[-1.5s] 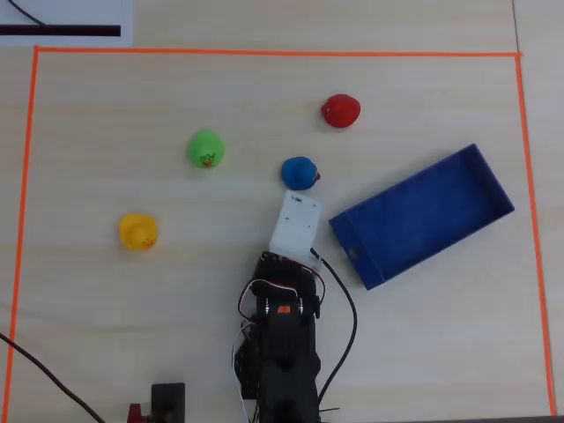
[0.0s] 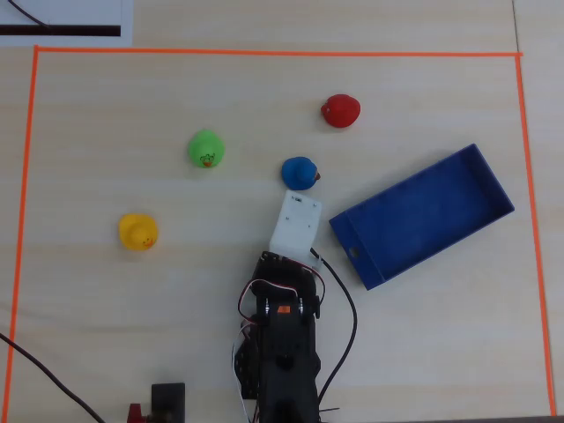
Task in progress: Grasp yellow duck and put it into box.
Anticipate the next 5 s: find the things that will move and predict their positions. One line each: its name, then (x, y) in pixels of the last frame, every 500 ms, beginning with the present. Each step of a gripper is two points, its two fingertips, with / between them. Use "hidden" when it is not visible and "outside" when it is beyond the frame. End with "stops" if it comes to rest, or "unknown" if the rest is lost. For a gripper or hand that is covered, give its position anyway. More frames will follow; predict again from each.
yellow rubber duck: (138, 232) (138, 232) (138, 232) (138, 232) (138, 232) (138, 232) (138, 232) (140, 232) (149, 234) (203, 167) (300, 171)
gripper: (281, 261)/(281, 261) (281, 260)/(281, 260) (289, 246)/(250, 227) (249, 244)/(193, 234) (183, 254)/(126, 256) (160, 241)/(105, 241) (158, 239)/(106, 237) (165, 240)/(124, 237) (161, 244)/(155, 244) (186, 201)/(181, 200) (409, 168)/(405, 164)

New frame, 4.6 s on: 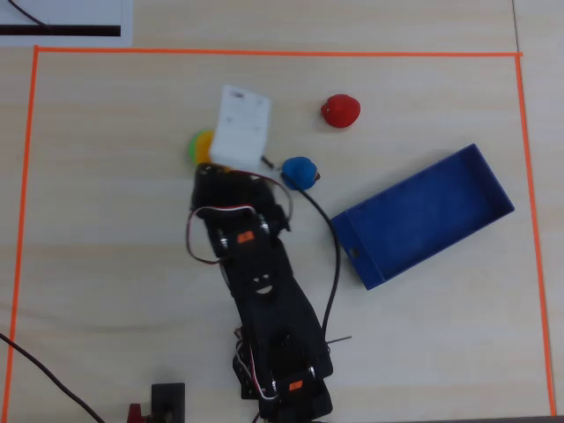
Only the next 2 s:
yellow rubber duck: (216, 151) (321, 176) (426, 202) stops
gripper: (216, 172)/(210, 171) (434, 185)/(430, 181) (432, 219)/(428, 215) (436, 205)/(416, 182) (293, 203)/(293, 203)

